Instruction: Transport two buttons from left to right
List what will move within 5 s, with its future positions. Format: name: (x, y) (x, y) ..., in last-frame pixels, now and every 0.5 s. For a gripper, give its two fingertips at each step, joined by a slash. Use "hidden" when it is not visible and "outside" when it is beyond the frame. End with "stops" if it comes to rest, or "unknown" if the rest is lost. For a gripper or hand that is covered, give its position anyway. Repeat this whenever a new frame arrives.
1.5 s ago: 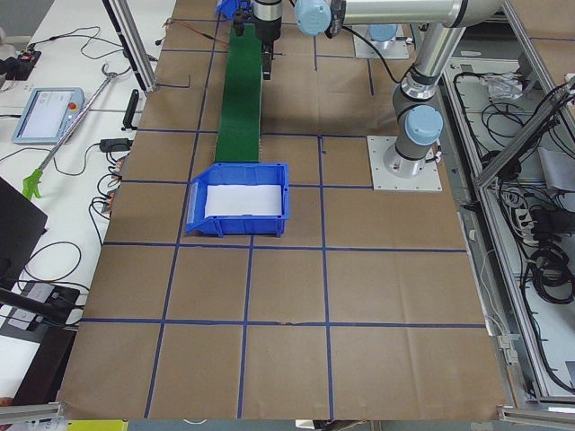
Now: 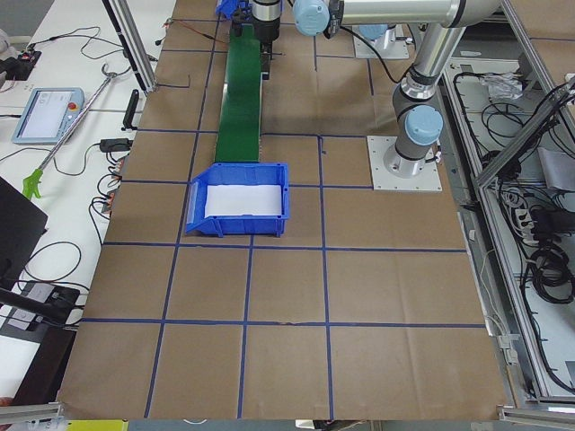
robot's right gripper: outside outside (251, 1)/outside outside outside outside outside outside stops

